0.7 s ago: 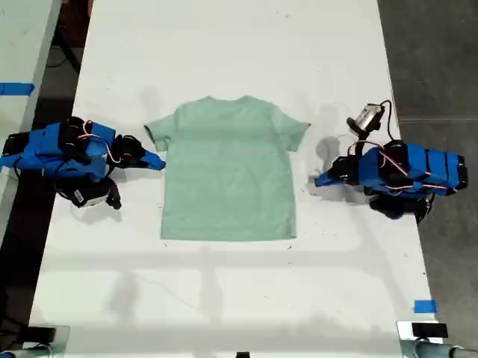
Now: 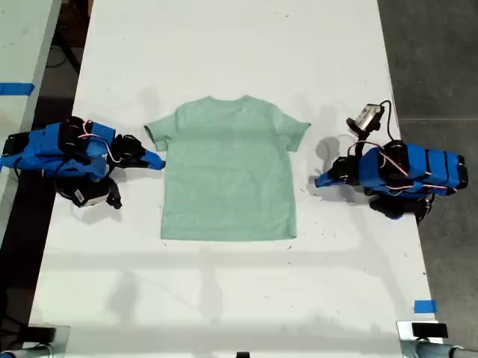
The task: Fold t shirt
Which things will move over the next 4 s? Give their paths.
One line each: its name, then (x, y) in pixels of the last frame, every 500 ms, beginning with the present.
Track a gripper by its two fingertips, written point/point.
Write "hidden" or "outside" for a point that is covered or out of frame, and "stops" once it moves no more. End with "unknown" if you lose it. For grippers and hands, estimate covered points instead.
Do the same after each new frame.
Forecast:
mint green t-shirt: (228, 167) (228, 167) (228, 167) (228, 167) (234, 166) (245, 164) (242, 164) stops
robot's right gripper: (322, 185)/(321, 185) (331, 161)/(330, 161) (325, 113)/(310, 114) (322, 106)/(305, 109) (313, 123)/(298, 126) (322, 128)/(321, 129) (291, 111)/(290, 111) (257, 136)/(250, 137) (269, 114)/(252, 117)

